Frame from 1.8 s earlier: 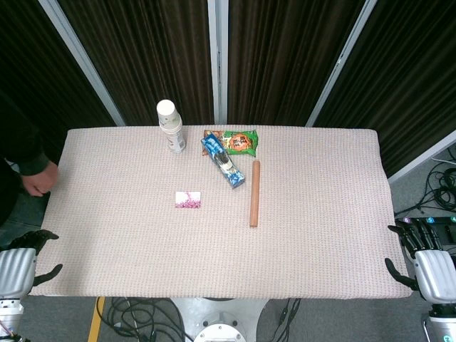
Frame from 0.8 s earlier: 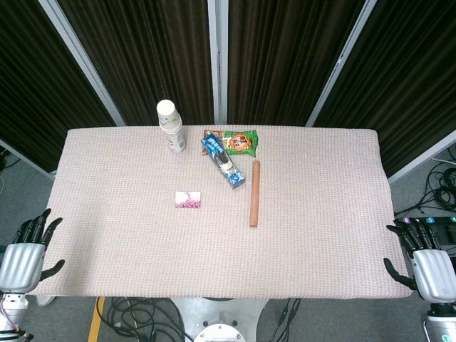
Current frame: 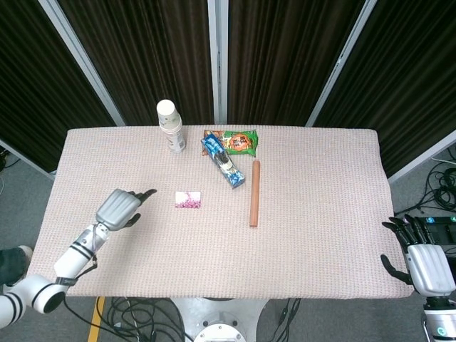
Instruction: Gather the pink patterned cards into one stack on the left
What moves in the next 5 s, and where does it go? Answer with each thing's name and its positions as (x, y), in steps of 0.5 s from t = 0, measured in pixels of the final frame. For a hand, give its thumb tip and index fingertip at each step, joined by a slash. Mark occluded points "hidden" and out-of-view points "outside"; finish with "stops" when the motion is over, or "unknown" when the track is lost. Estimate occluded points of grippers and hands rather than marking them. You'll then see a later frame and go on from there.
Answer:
pink patterned card: (188, 199) (188, 199) (188, 200) (187, 202) (186, 215) (186, 224) stops
pink patterned card: hidden hidden hidden hidden (187, 204) (187, 205) (187, 205) (178, 205) (159, 204) (153, 203) (152, 202)
left robot hand: (139, 215)/(156, 191) (158, 214)/(174, 193) (173, 213)/(188, 194) (171, 217)/(185, 198) (171, 228)/(186, 210) (173, 231)/(187, 213) (179, 223)/(194, 204) (172, 224)/(186, 204) (153, 224)/(168, 203) (161, 214)/(172, 193) (176, 212)/(184, 188)
right robot hand: (382, 256)/(383, 224) (383, 255)/(384, 223) (384, 254)/(385, 222) (385, 255)/(386, 222) (387, 256)/(388, 223) (389, 256)/(391, 224) stops

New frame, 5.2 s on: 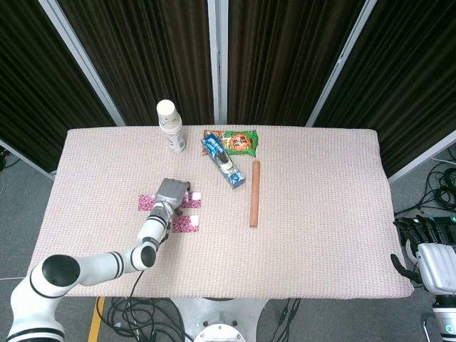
pink patterned card: (188, 200) (188, 200) (190, 201) (190, 201) (189, 199) (174, 198) (154, 205) stops
left robot hand: (181, 213)/(190, 188) (183, 211)/(191, 190) (185, 210)/(192, 192) (185, 211)/(192, 192) (183, 209)/(190, 190) (167, 209)/(174, 189) (146, 216)/(154, 196) (141, 213)/(149, 193) (141, 212)/(149, 192) (144, 212)/(152, 193) (150, 215)/(159, 193)

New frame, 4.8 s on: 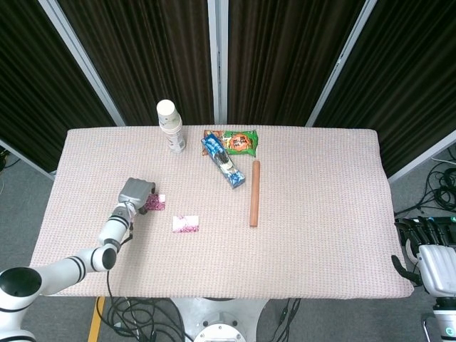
pink patterned card: (186, 224) (186, 224) (186, 224) (186, 224) (186, 224) (185, 225) (182, 217) (153, 202) stops
left robot hand: (145, 212)/(153, 192) (157, 220)/(167, 196) (180, 231)/(189, 209) (182, 235)/(191, 213) (182, 235)/(190, 214) (182, 235)/(190, 216) (177, 227)/(185, 207) (148, 212)/(155, 192) stops

